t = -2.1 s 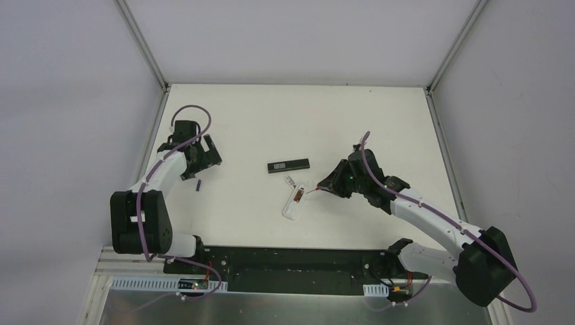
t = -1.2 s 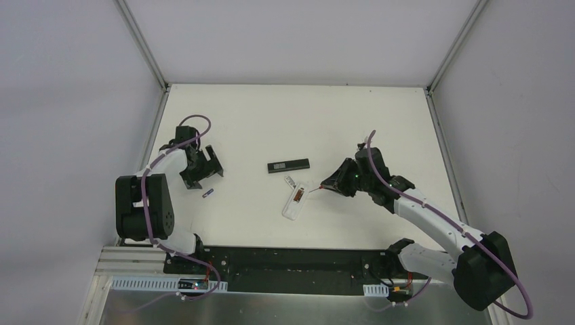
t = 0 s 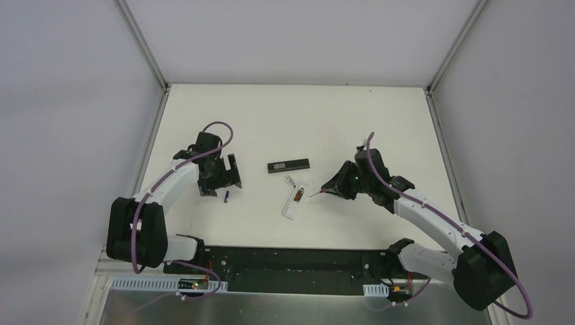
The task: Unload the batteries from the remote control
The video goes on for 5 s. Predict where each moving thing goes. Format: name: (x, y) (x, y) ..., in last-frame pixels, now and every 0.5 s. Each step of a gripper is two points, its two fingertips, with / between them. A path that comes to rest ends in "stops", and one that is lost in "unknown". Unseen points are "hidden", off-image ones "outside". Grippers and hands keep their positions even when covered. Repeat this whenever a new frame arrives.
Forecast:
blue and red screwdriver: (327, 189) (323, 185) (319, 187) (317, 187) (315, 186) (313, 185) (316, 188) (315, 189) (312, 189) (309, 189) (306, 189)
robot's left gripper: (218, 193)/(241, 185) (254, 185)/(275, 186) (277, 195)/(293, 195) (279, 198)/(293, 198) (280, 199)/(293, 199) (281, 199)/(293, 199) (282, 199)/(292, 198) (281, 196)/(291, 195) stops
robot's right gripper: (323, 187)/(325, 189) (319, 185)/(322, 186) (314, 188)/(317, 189) (311, 186)/(314, 187) (310, 184)/(313, 185) (306, 187)/(309, 188) (309, 190)/(311, 191) (308, 188)/(310, 190) (307, 189)/(309, 191) (305, 190)/(307, 191) (302, 189)/(304, 190)

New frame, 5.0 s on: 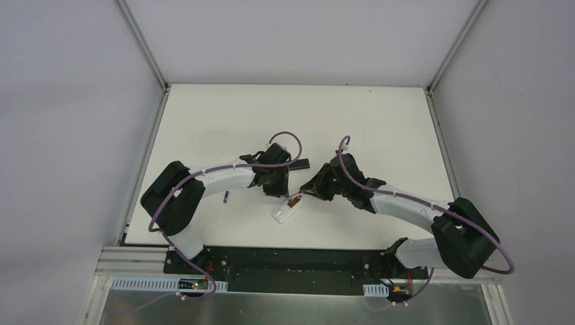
black battery: (296, 201) (296, 202) (296, 202) (296, 202) (296, 202) (296, 202) (296, 202) (296, 200) (293, 199) (280, 208) (259, 221)
robot's left gripper: (282, 195)/(288, 195) (272, 191)/(285, 190) (259, 201)/(273, 201) (264, 204)/(278, 205) (273, 203)/(286, 204) (278, 204)/(288, 206) (279, 207)/(288, 208) (281, 207)/(288, 208) (283, 208)/(290, 208) (277, 206)/(290, 208) (263, 204)/(279, 206)
robot's right gripper: (302, 188)/(304, 190) (301, 189)/(303, 190) (292, 184)/(295, 186) (306, 177)/(308, 179) (312, 191)/(315, 192) (309, 194)/(311, 195) (306, 195)/(309, 196) (305, 192)/(307, 194) (300, 193)/(302, 195) stops

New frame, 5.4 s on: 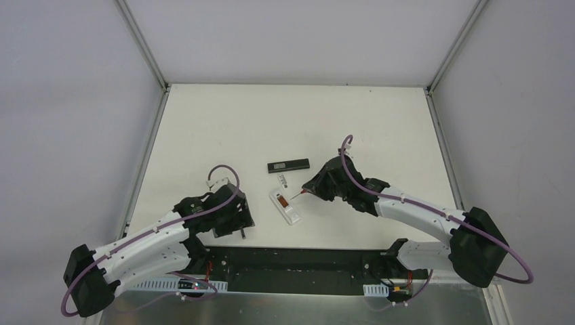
white remote control: (285, 206) (285, 206) (285, 206) (285, 206) (285, 206) (285, 206) (285, 206) (285, 206) (273, 206) (255, 192) (252, 189)
blue and red screwdriver: (307, 189) (312, 190) (327, 189) (337, 201) (338, 210) stops
robot's left gripper: (233, 230)/(253, 223) (228, 235)/(249, 227) (235, 212)/(261, 206) (245, 194)/(272, 193) (252, 196)/(279, 197) (255, 197)/(282, 198) (236, 190)/(263, 186) (212, 195)/(239, 185) (205, 198)/(232, 187) stops
robot's right gripper: (304, 186)/(307, 188) (310, 188)/(312, 190) (324, 184)/(326, 186) (335, 200)/(338, 202) (335, 212)/(339, 213) (337, 211)/(346, 213) (309, 200)/(330, 200) (278, 208)/(301, 202) (267, 207)/(279, 203) (249, 193)/(262, 190) (256, 173)/(279, 173)

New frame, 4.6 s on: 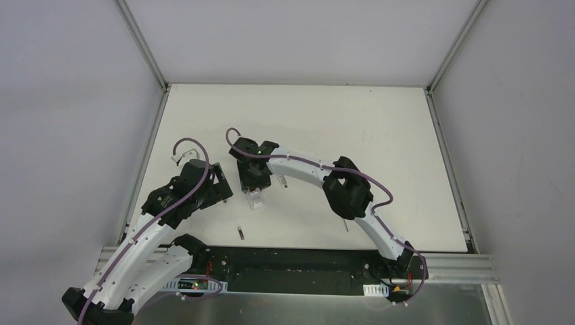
black remote control: hidden hidden (288, 166) (288, 166) (288, 166) (288, 166) (290, 165) (293, 170) (296, 173) stops
black battery cover: hidden hidden (301, 164) (301, 164) (301, 164) (300, 164) (302, 163) (306, 167) (309, 171) stops
robot's left gripper: (203, 200)/(229, 189) (203, 200)/(230, 191) (210, 197)/(238, 190) (211, 197)/(238, 190) (211, 197)/(239, 190) (211, 197)/(238, 190) (215, 197)/(241, 189) (248, 179)/(269, 174) (268, 179)/(283, 175) (285, 176)/(293, 175) (288, 175)/(292, 174)
robot's right gripper: (247, 191)/(260, 188) (265, 162)/(288, 166) (295, 142)/(312, 159) (299, 147)/(309, 165) (299, 152)/(308, 170) (299, 158)/(306, 172) (301, 161)/(303, 168) (303, 159)/(306, 167) (307, 166)/(310, 175) stops

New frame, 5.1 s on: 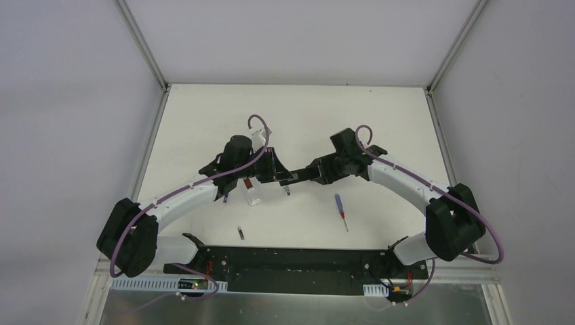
black remote control: (299, 176) (294, 183) (296, 188) (299, 192) (302, 196) (302, 194) (304, 191) (304, 191) (305, 190) (300, 198) (293, 212)
black battery cover: (312, 172) (307, 181) (310, 187) (314, 194) (318, 198) (319, 197) (320, 194) (321, 193) (322, 190) (319, 184) (309, 171)
robot's left gripper: (290, 175)/(292, 175) (289, 182)/(291, 182) (291, 187)/(293, 187) (291, 188)/(293, 188) (294, 191)/(295, 191) (292, 190)/(293, 190) (295, 185)/(296, 185) (295, 185)/(295, 185) (295, 184)/(296, 184) (291, 193)/(292, 193) (285, 207)/(287, 206)
robot's right gripper: (309, 169)/(312, 178) (307, 164)/(317, 185) (307, 189)/(322, 199) (316, 199)/(319, 200) (308, 190)/(318, 193) (314, 192)/(317, 192) (309, 191)/(319, 194) (312, 191)/(319, 192) (318, 187)/(327, 190) (331, 190)/(345, 195) (331, 191)/(345, 196)

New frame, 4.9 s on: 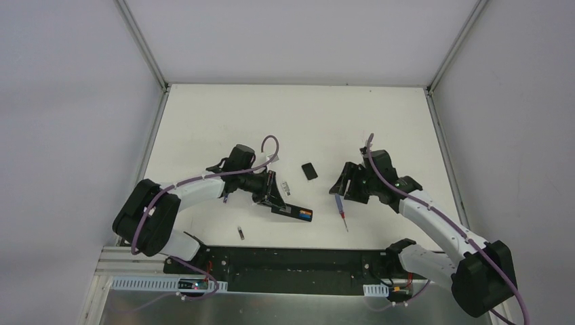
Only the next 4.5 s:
blue and red screwdriver: (341, 212) (341, 212) (341, 212) (341, 212) (341, 212) (341, 212) (339, 210) (329, 190) (324, 189) (321, 189)
robot's left gripper: (285, 206)/(287, 206) (291, 210)/(293, 209) (285, 209)/(289, 208) (273, 210)/(287, 209) (261, 200)/(283, 201) (258, 191)/(281, 192) (257, 191)/(280, 192) (267, 188)/(288, 189) (300, 200)/(312, 204) (314, 201)/(317, 202)
robot's right gripper: (331, 191)/(344, 196) (332, 193)/(350, 199) (332, 195)/(352, 202) (331, 198)/(351, 205) (330, 196)/(348, 202) (331, 204)/(346, 205) (339, 205)/(340, 205) (333, 179)/(334, 179) (326, 182)/(327, 183) (324, 182)/(324, 183)

